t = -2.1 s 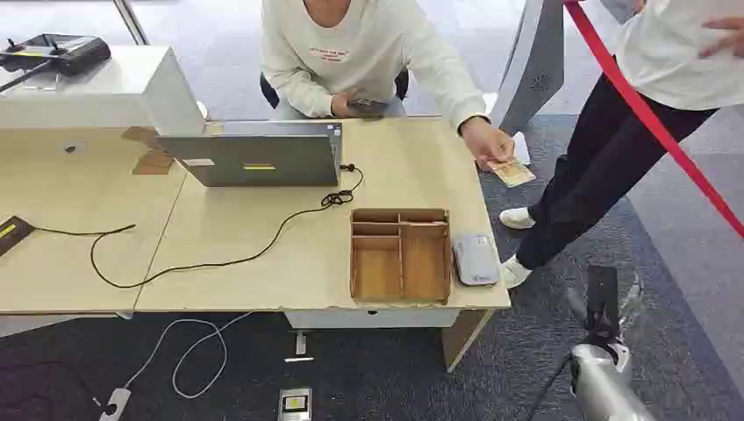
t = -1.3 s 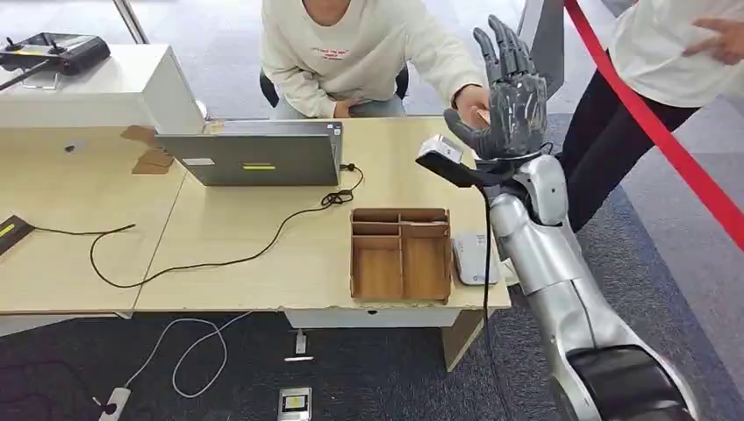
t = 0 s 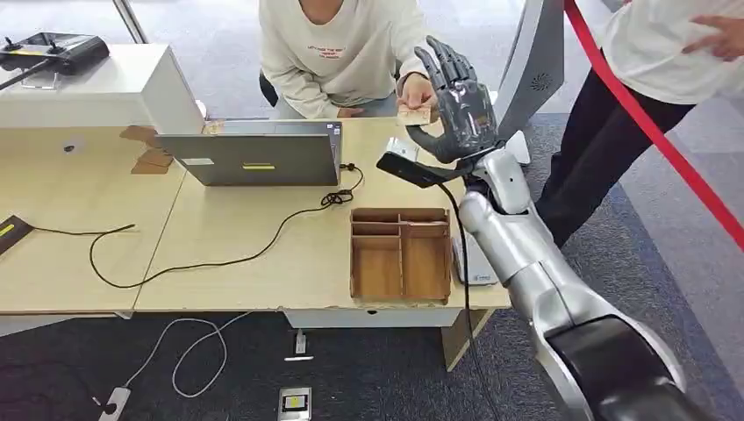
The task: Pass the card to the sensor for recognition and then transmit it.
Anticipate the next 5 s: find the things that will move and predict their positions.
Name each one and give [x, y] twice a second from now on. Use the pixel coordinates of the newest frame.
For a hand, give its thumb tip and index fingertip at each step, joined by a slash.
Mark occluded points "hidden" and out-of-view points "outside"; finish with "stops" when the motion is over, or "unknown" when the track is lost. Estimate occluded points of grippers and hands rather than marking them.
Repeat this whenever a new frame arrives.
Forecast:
beige printed card: [414, 114] [424, 97] [429, 92] [446, 103] [472, 121] [472, 147] [478, 174] [493, 197] [500, 211] [504, 223] [502, 221]
smartphone: hidden hidden hidden [363, 111] [371, 104] stops
robot hand: [408, 127]/[417, 49] [423, 105]/[417, 95] [438, 105]/[424, 99] [459, 106]/[447, 106] [486, 120]/[475, 123] [486, 145]/[475, 148] [488, 173]/[478, 174] [499, 196]/[489, 197] [507, 209]/[497, 209] [512, 221]/[503, 221] [511, 218]/[501, 218]
seated person's right hand (as seen in image): [413, 106]/[427, 105] [412, 93]/[428, 90] [410, 38]/[441, 57] [380, 85]/[381, 102] [374, 94]/[379, 107] stops
seated person's left hand (as seen in image): [362, 110]/[353, 116] [360, 112]/[353, 116] [359, 113]/[352, 117] [356, 105]/[353, 115] [362, 94]/[364, 110] [365, 92]/[369, 109] [365, 90]/[370, 109] [364, 93]/[369, 111] [364, 94]/[367, 111] [365, 94]/[366, 112] [369, 90]/[365, 111]

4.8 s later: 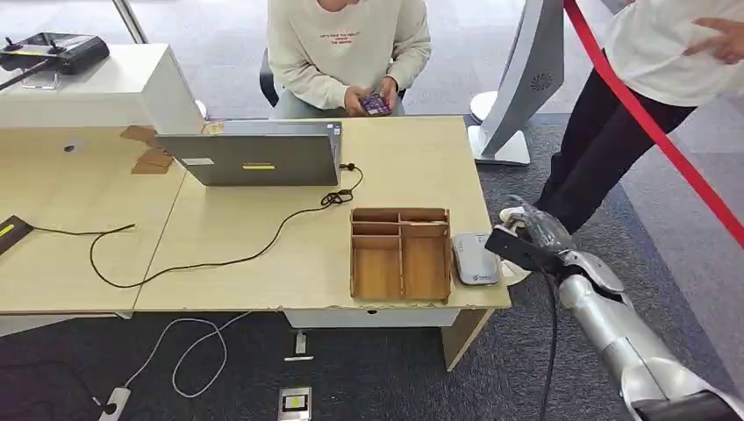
beige printed card: [505, 229] [498, 208] [499, 219] [501, 231] [495, 238] [492, 243] [494, 246] [501, 231] [507, 178] [445, 114] [380, 121]
smartphone: [374, 105] [373, 102] [380, 111] [384, 98] [389, 77] [396, 84] [400, 97] [403, 99] [405, 92] stops
robot hand: [514, 227]/[505, 227] [507, 206]/[496, 206] [509, 217]/[499, 216] [510, 229]/[501, 227] [504, 237]/[495, 235] [501, 243]/[491, 240] [502, 247]/[493, 244] [509, 233]/[500, 229] [517, 184]/[507, 180] [456, 120]/[443, 121] [389, 127]/[377, 128]
seated person's right hand (as seen in image): [378, 94]/[382, 108] [379, 94]/[382, 107] [389, 103]/[391, 112] [390, 85]/[391, 97] [388, 61]/[388, 76] [394, 69]/[397, 85] [398, 83]/[403, 99] [395, 85]/[404, 100] [391, 79]/[402, 93] stops
seated person's left hand (as seen in image): [366, 92]/[365, 112] [373, 88]/[366, 110] [346, 107]/[340, 116] [338, 115]/[333, 119] [342, 114]/[336, 119] [344, 115]/[338, 119] [346, 115]/[339, 119] [349, 115]/[342, 119] [352, 115]/[344, 119] [351, 70]/[360, 69] [349, 86]/[359, 94]

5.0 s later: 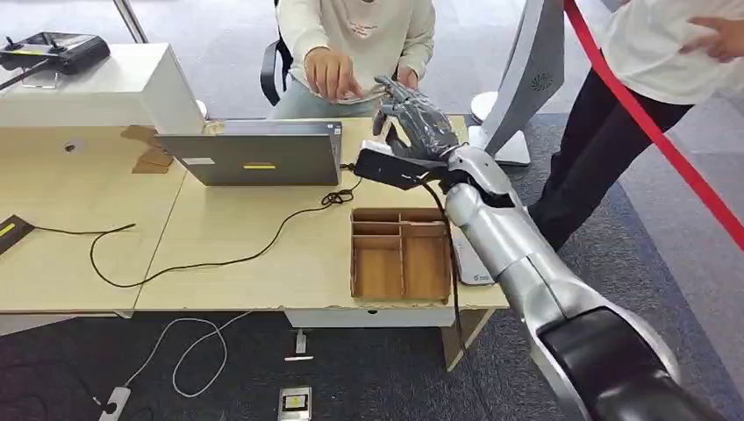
beige printed card: [380, 121] [382, 145] [386, 148] [389, 136] [377, 99] [365, 63] [338, 65] [321, 50] [310, 72] [290, 93] [246, 91]
smartphone: [402, 92] [410, 96] [412, 96] [415, 94] [413, 93] [412, 92] [409, 90] [412, 86] [391, 99] [369, 101] [354, 101]
robot hand: [389, 127]/[377, 128] [393, 150]/[382, 154] [399, 157]/[388, 161] [405, 156]/[393, 151] [410, 151]/[401, 116] [416, 145]/[409, 80] [442, 171]/[463, 99] [448, 207]/[453, 144] [443, 217]/[449, 148] [439, 224]/[445, 152] [436, 227]/[442, 157]
seated person's right hand (as seen in image): [396, 79]/[406, 92] [402, 81]/[412, 95] [404, 82]/[414, 96] [405, 80]/[416, 94] [404, 79]/[414, 93] [403, 78]/[413, 92] [401, 77]/[413, 91] [401, 73]/[415, 90] [393, 84]/[398, 102] [376, 87]/[375, 108] [360, 88]/[355, 109]
seated person's left hand (as seen in image): [349, 86]/[359, 94] [371, 115]/[385, 128] [384, 130]/[385, 148] [382, 122]/[386, 137] [368, 91]/[370, 100] [353, 59]/[355, 64] [334, 62]/[337, 67] [312, 49]/[315, 55] [307, 70]/[311, 79] [283, 88]/[295, 96] [241, 85]/[248, 93]
standing person's right hand (as seen in image): [689, 20]/[680, 50] [697, 20]/[690, 50] [708, 15]/[714, 44] [710, 15]/[719, 42] [711, 13]/[720, 39] [711, 12]/[721, 35] [713, 12]/[721, 34] outside [730, 91]/[730, 106] outside outside
standing person's left hand (as seen in image): outside outside [630, 5]/[628, 14] [600, 14]/[604, 23] [566, 53]/[563, 65] [532, 93]/[521, 106] [543, 94]/[535, 108] [582, 115]/[574, 129] outside outside outside

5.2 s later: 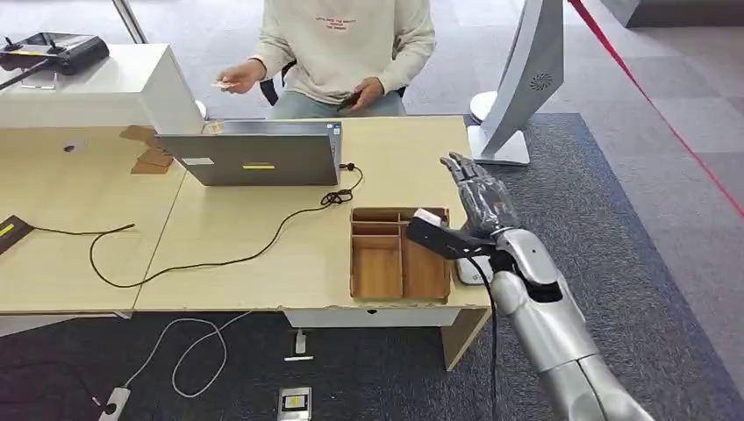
beige printed card: [223, 85] [218, 113] [215, 125] stops
smartphone: [350, 101] [339, 95] [313, 83] [284, 72] hidden hidden hidden hidden [269, 86] stops
robot hand: [435, 228]/[441, 159] [426, 238]/[434, 173] [422, 238]/[432, 174] [419, 234]/[433, 168] [418, 234]/[433, 168] [417, 234]/[432, 169] [416, 234]/[431, 171] [416, 238]/[431, 175] [416, 239]/[428, 181] [416, 239]/[423, 189] [423, 228]/[423, 204]
seated person's right hand (as seen in image): [355, 90]/[349, 109] [345, 84]/[341, 103] [329, 71]/[325, 90] [315, 60]/[309, 78] [325, 77]/[320, 92] [336, 95]/[331, 105] [344, 108]/[339, 116] outside outside outside outside
seated person's left hand (as seen in image): [222, 79]/[223, 88] [226, 84]/[234, 98] [253, 79]/[254, 93] [287, 70]/[274, 83] outside outside outside outside [273, 75]/[264, 91] stops

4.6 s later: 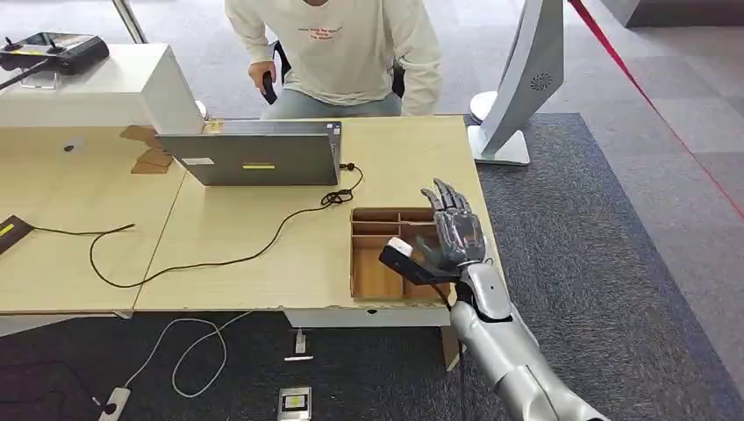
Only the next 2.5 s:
thin pale card: [423, 223] [426, 217] [435, 187] [449, 144] [445, 122] [405, 106]
robot hand: [416, 238]/[422, 191] [425, 225]/[423, 207] [437, 188]/[431, 181] [454, 141]/[445, 138] [451, 120]/[442, 116] [407, 112]/[398, 109]
seated person's right hand (as seen in image): outside outside outside outside [423, 118]/[433, 122] [402, 97]/[411, 103]

